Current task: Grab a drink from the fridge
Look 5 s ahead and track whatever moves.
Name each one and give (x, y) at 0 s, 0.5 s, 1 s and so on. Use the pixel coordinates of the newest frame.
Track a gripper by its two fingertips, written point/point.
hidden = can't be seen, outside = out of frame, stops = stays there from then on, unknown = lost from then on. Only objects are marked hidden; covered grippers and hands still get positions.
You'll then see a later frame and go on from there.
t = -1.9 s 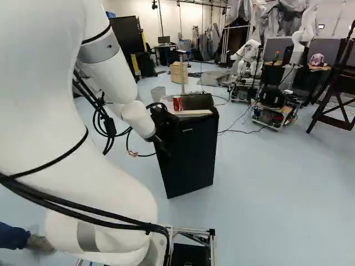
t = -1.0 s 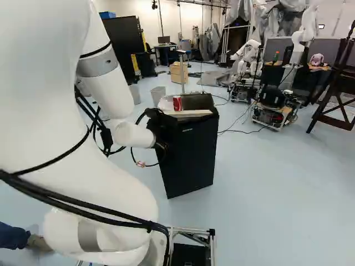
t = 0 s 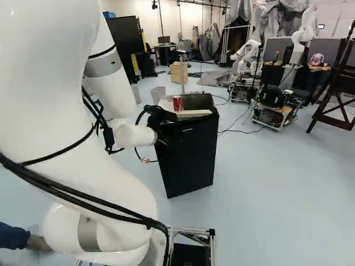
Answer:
black robot gripper: (179, 146)/(182, 135) (181, 143)/(183, 133) (182, 139)/(184, 130) (183, 137)/(185, 128) (184, 135)/(186, 126) (184, 134)/(186, 125) (183, 134)/(185, 125) (182, 129)/(178, 122) (177, 118)/(166, 114) (177, 112)/(163, 110) (182, 112)/(168, 110)

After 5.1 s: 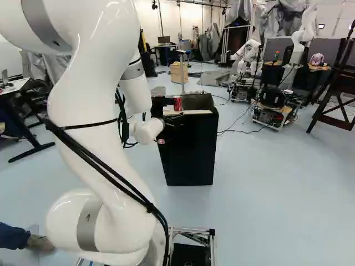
red soda can: (177, 104) (177, 104) (177, 104) (177, 104) (177, 104) (175, 103) (174, 98) (174, 96) (172, 97) (171, 100) (168, 106)
black robot gripper: (184, 112)/(169, 110) (185, 110)/(171, 108) (186, 108)/(172, 106) (185, 106)/(172, 104) (182, 105)/(172, 103) (180, 103)/(171, 102) (179, 98)/(170, 97) (179, 96)/(170, 95) (178, 97)/(169, 96) (177, 100)/(167, 99) (175, 106)/(164, 105)

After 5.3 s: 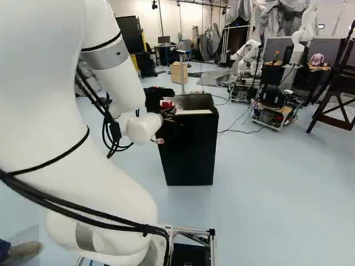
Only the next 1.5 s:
red soda can: (167, 109) (165, 119) (164, 126) (163, 129)
black robot gripper: (175, 110)/(163, 108) (172, 119)/(160, 118) (171, 126)/(159, 124) (171, 128)/(158, 126)

